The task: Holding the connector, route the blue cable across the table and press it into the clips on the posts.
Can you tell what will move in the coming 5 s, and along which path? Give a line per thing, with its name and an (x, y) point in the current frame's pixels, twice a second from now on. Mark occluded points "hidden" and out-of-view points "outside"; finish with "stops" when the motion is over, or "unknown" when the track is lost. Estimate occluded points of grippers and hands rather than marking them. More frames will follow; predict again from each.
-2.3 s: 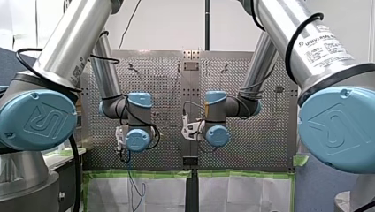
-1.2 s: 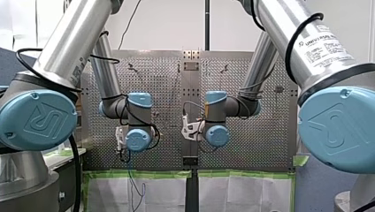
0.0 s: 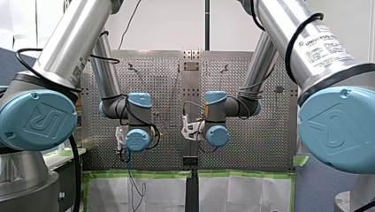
robot's left gripper: (153, 128) (153, 128) (153, 128) (153, 128) (153, 128) (153, 128) (153, 130) (153, 130) (153, 130) (152, 130) (141, 126)
robot's right gripper: (200, 126) (200, 126) (200, 126) (200, 126) (200, 126) (200, 126) (201, 126) (201, 126) (200, 132) (200, 131) (194, 113)

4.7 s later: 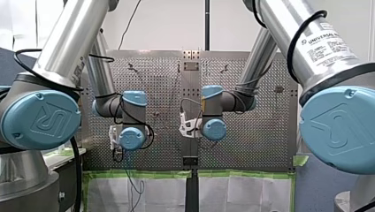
blue cable with connector: (133, 177) (129, 173) (130, 169) (129, 164) (126, 159) (124, 156) (124, 153) (123, 150) stops
robot's left gripper: (147, 128) (140, 120) (137, 102) (134, 89) (128, 73) (124, 71) (125, 66) (124, 67) (121, 67) (118, 65) (118, 68)
robot's right gripper: (198, 126) (190, 103) (185, 89) (178, 80) (172, 78) (167, 71) (164, 71) (163, 67) (160, 69) (158, 74) (160, 70)

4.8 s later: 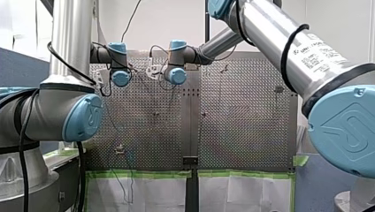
blue cable with connector: (121, 149) (121, 150) (121, 150) (122, 150) (123, 150) (123, 148) (124, 146) (125, 145) stops
robot's left gripper: (118, 67) (120, 71) (120, 73) (117, 77) (117, 80) (118, 76) (122, 74) (129, 71) (143, 66) (152, 66) (144, 74)
robot's right gripper: (159, 72) (160, 68) (161, 62) (159, 65) (158, 75) (162, 77) (165, 79) (169, 83) (173, 84) (175, 84) (176, 84)

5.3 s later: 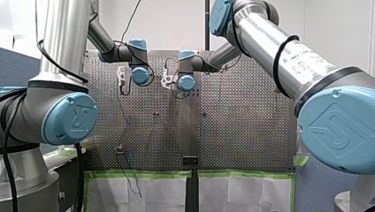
blue cable with connector: (127, 142) (127, 142) (127, 142) (127, 141) (125, 141) (125, 140) (125, 137) (126, 134) (126, 131) (126, 128) (126, 127)
robot's left gripper: (145, 71) (146, 74) (146, 69) (146, 71) (144, 80) (143, 87) (141, 96) (138, 106) (140, 119) (145, 115) (144, 117)
robot's right gripper: (176, 84) (176, 84) (176, 84) (176, 85) (177, 91) (177, 97) (174, 100) (175, 108) (177, 114) (181, 113) (184, 113)

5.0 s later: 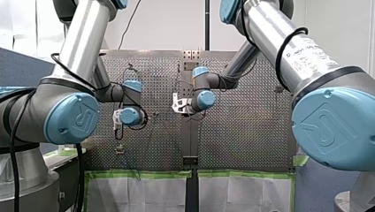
blue cable with connector: (126, 127) (126, 126) (126, 125) (126, 123) (126, 123) (126, 123) (127, 122) (127, 121) (128, 121) stops
robot's left gripper: (144, 117) (143, 114) (143, 117) (142, 108) (140, 111) (139, 111) (144, 106) (147, 106) (162, 113) (169, 110) (169, 114)
robot's right gripper: (184, 113) (185, 112) (188, 111) (191, 108) (191, 108) (190, 108) (190, 109) (190, 109) (191, 109) stops

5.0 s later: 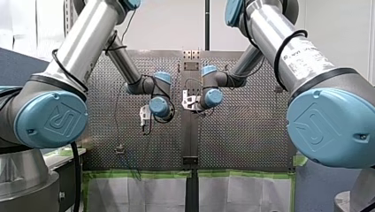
blue cable with connector: (131, 120) (131, 121) (132, 120) (132, 120) (132, 120) (132, 119) (132, 118) (133, 116) (133, 113) stops
robot's left gripper: (169, 114) (172, 116) (172, 114) (170, 114) (170, 113) (171, 111) (170, 105) (168, 93) (167, 80) (165, 62) (167, 59)
robot's right gripper: (193, 109) (193, 109) (194, 109) (194, 109) (195, 109) (195, 109) (195, 103) (194, 94) (197, 78) (200, 61) (203, 42)

